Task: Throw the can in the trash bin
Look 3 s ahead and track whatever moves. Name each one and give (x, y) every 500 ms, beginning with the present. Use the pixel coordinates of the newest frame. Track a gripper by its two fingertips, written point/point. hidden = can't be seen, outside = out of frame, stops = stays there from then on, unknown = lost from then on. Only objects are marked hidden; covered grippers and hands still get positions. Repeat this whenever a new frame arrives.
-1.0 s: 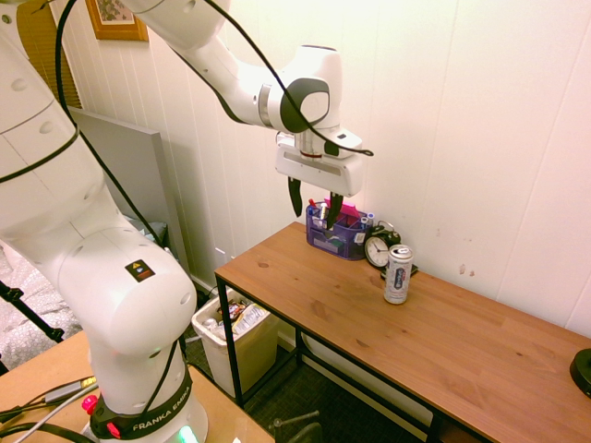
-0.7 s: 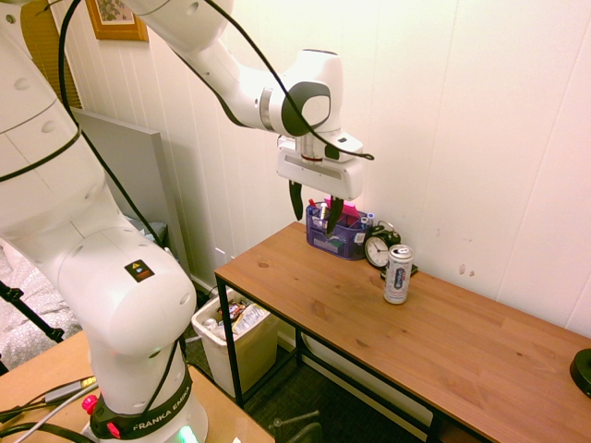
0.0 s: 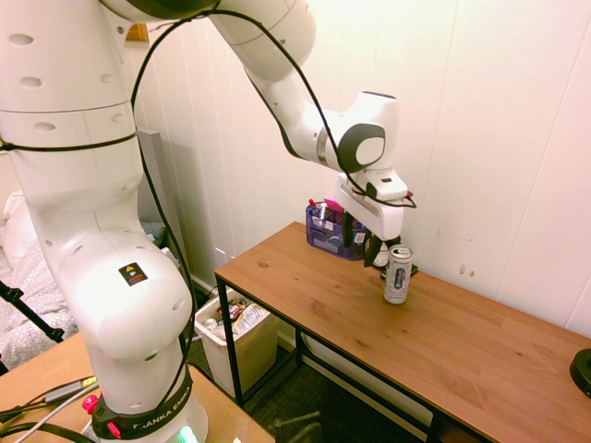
silver drink can: (398, 275) (398, 275) (398, 275) (398, 275) (350, 243) (299, 208) (248, 174)
gripper: (371, 264)/(353, 245) (395, 270)/(383, 251) (400, 263)/(390, 245) (404, 266)/(395, 251) (403, 265)/(398, 253) (341, 220)/(334, 210) (254, 160)/(246, 154)

